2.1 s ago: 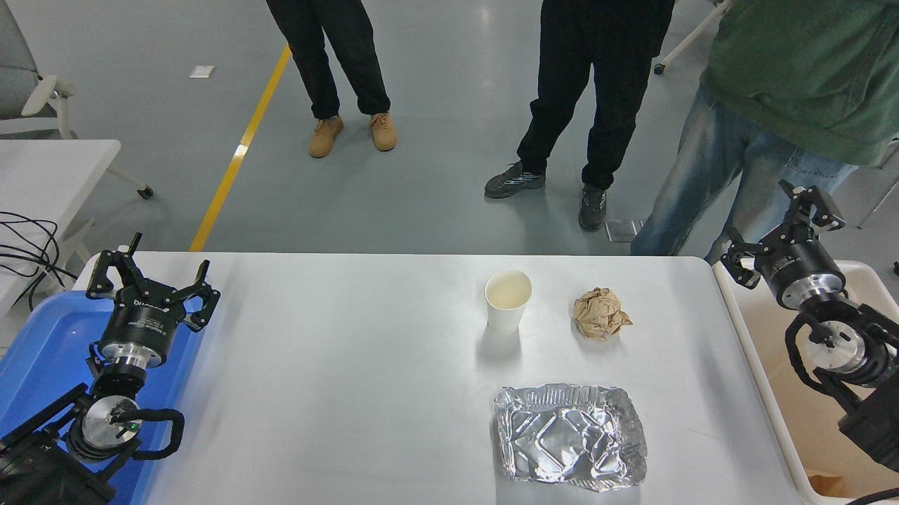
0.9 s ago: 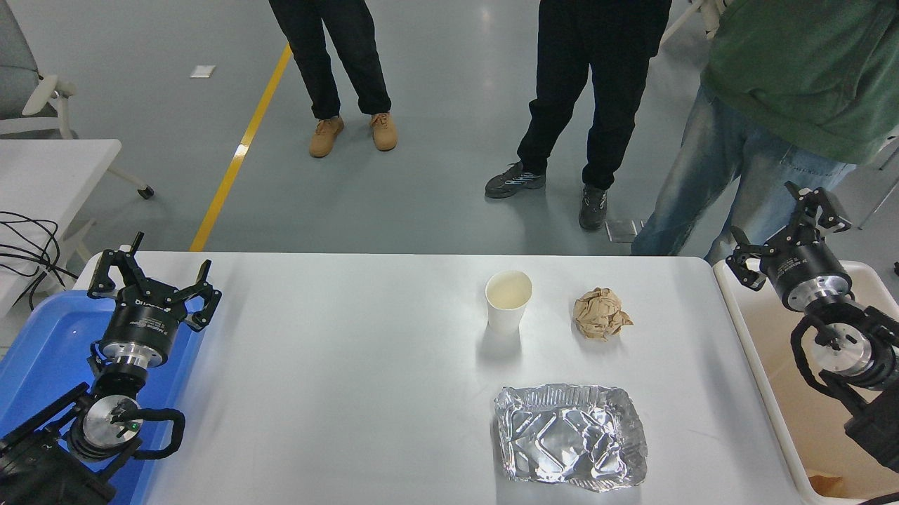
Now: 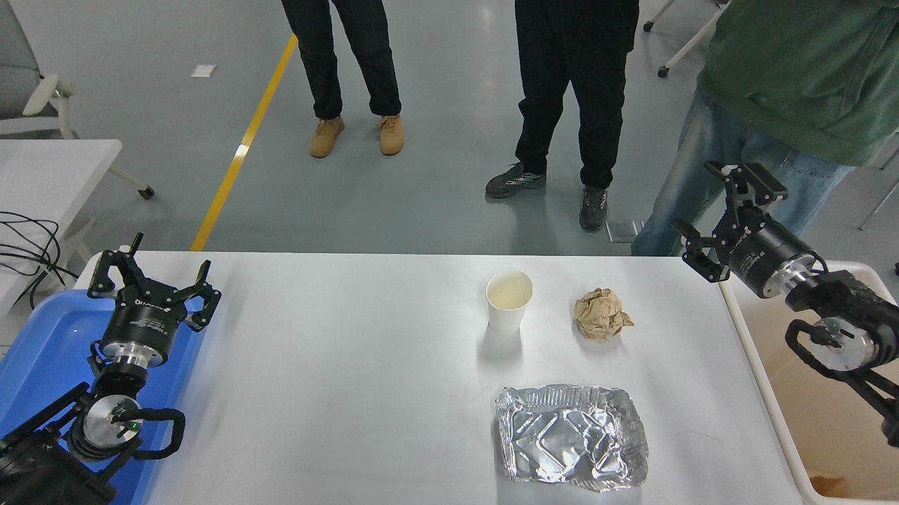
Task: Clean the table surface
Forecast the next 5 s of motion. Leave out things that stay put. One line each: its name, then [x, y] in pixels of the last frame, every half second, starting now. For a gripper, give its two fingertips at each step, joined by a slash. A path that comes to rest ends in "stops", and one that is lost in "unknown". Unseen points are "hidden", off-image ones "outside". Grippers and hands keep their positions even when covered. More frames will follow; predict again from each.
right gripper: [677, 223]/[709, 166] [633, 247]/[626, 189] [594, 254]/[572, 224] [532, 268]/[525, 261] [513, 278]/[506, 274] [490, 265]/[485, 258] [498, 272]/[492, 265] [504, 280]/[499, 273] [504, 286]/[500, 279] [498, 292]/[494, 285] [499, 299]/[495, 292]

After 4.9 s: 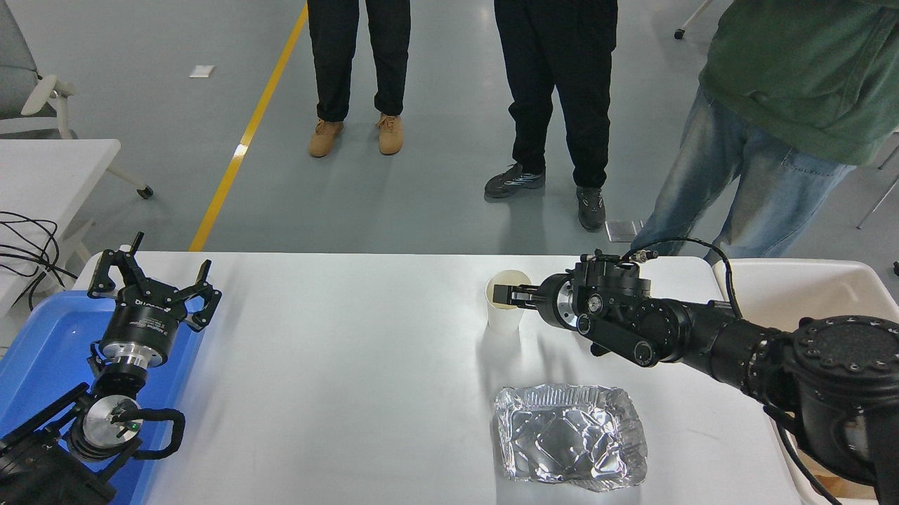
white paper cup: [507, 302] [507, 302] [493, 300] [502, 273] [538, 238] [640, 195] [799, 162] [877, 214] [891, 278] [885, 335] [863, 369]
right gripper: [497, 299]/[493, 292] [508, 297]/[506, 290] [503, 296]/[500, 289] [518, 265]/[515, 258] [558, 229]/[555, 222] [665, 190]/[662, 184] [832, 168]/[829, 161] outside outside outside [877, 382]/[879, 375]

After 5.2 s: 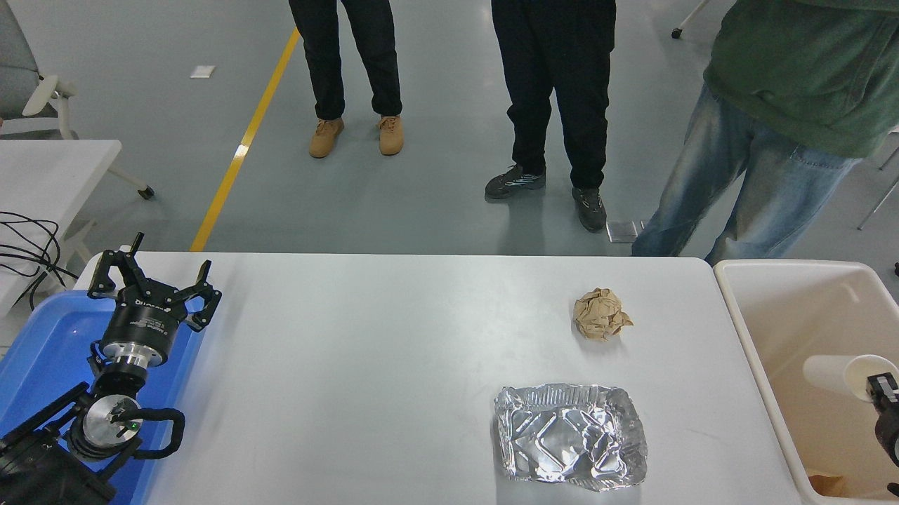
right gripper: [877, 382]/[879, 375] [857, 383]/[860, 376] [850, 375]/[853, 369] [848, 363]/[852, 356] [857, 345]/[862, 336] [881, 327]/[886, 317] outside [858, 275]/[895, 235] [779, 246]/[841, 207] [724, 241]/[788, 207] [724, 241]/[788, 208]

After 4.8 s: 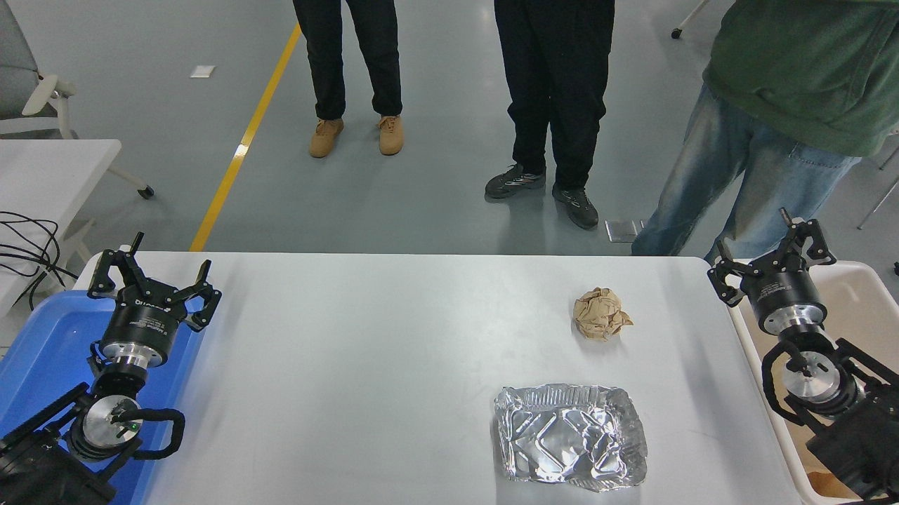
right gripper: [718, 240]/[782, 209] [723, 241]/[784, 204] [682, 248]/[727, 197] [643, 283]/[661, 227] [631, 325]/[618, 284] [624, 363]/[616, 352] [640, 399]/[622, 391] [643, 418]/[626, 408] [635, 435]/[621, 426] [627, 443]/[613, 433] [614, 442]/[601, 431]

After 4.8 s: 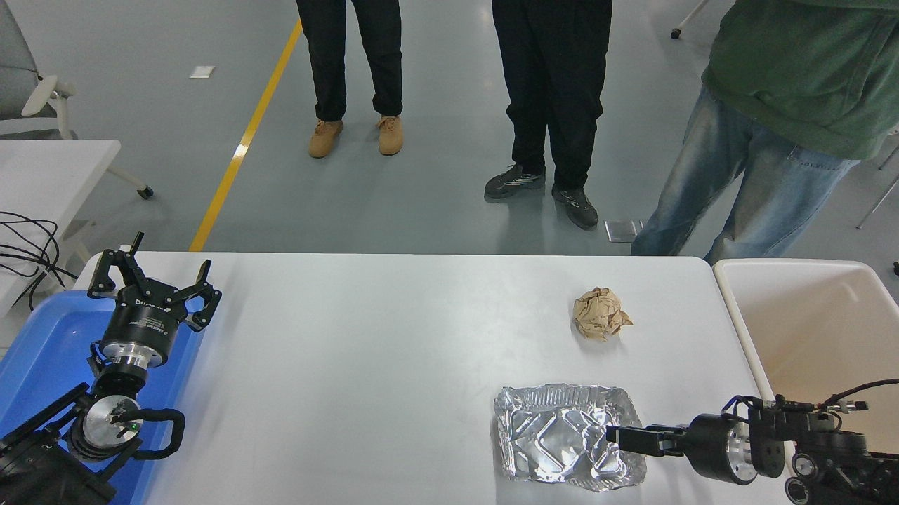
aluminum foil tray: [570, 436] [570, 436] [570, 436] [558, 438] [559, 456] [572, 447] [608, 425] [664, 377] [729, 315] [798, 260] [843, 264]
right gripper: [620, 442]/[607, 432] [606, 442]/[593, 431] [601, 442]/[590, 431] [607, 438]/[599, 429] [608, 440]/[602, 433] [622, 426]/[617, 420] [657, 401]/[653, 396] [713, 356]/[710, 350] [780, 312]/[778, 307] [852, 284]/[849, 280] [886, 302]/[885, 297]

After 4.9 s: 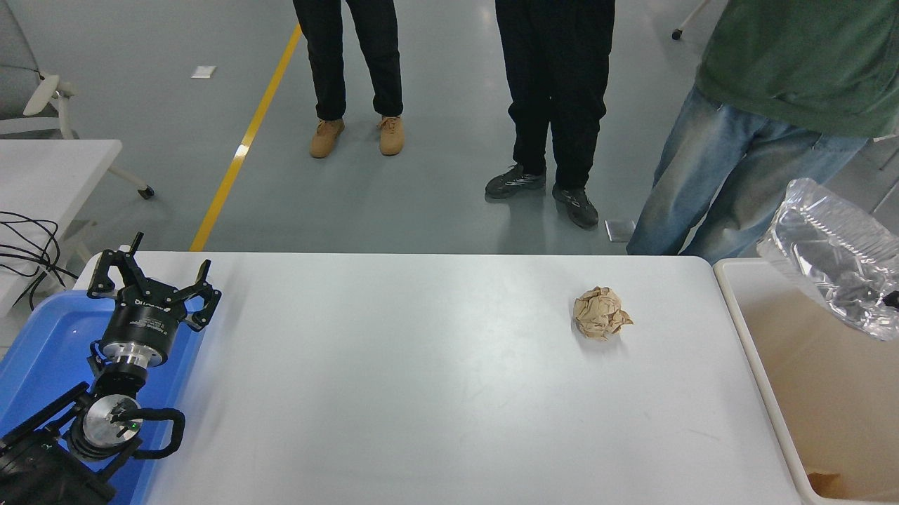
aluminum foil tray: [841, 260] [854, 304] [857, 342] [825, 350] [834, 349] [858, 359] [862, 382] [801, 443] hidden hidden hidden
right gripper: [886, 302]/[885, 297] outside outside [873, 385]/[878, 378] [871, 384]/[875, 377] outside outside outside outside outside [792, 283]/[846, 241]

